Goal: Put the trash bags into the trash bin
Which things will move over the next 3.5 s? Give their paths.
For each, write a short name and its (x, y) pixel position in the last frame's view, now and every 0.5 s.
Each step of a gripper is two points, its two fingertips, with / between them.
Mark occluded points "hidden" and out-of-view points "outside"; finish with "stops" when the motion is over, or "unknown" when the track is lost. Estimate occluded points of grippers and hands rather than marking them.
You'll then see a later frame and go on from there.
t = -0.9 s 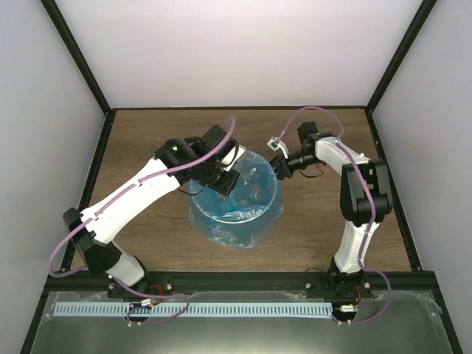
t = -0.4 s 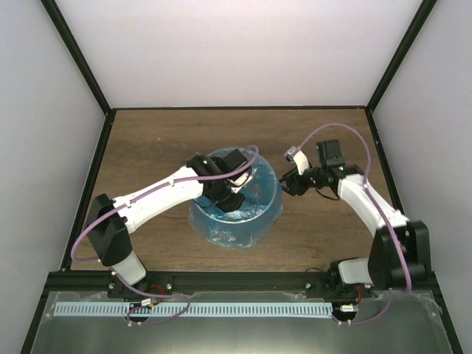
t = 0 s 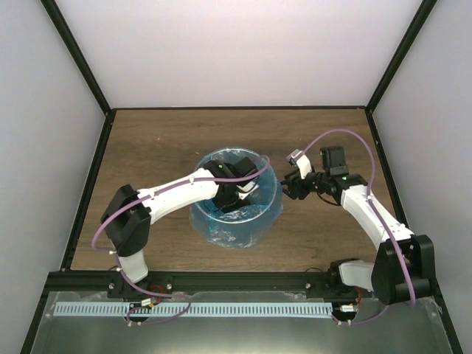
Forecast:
robot's left gripper: (237, 214)/(237, 214) (236, 226)/(236, 226) (238, 232)/(238, 233) (238, 229)/(239, 230) (242, 221)/(243, 222) (239, 216)/(240, 217) (246, 189)/(250, 192) (201, 147)/(230, 161)
robot's right gripper: (277, 186)/(285, 178) (277, 184)/(286, 176) (277, 184)/(287, 176) (279, 183)/(289, 175) (279, 183)/(289, 175) (280, 183)/(290, 174) (283, 180)/(293, 172) (291, 149)/(312, 135)

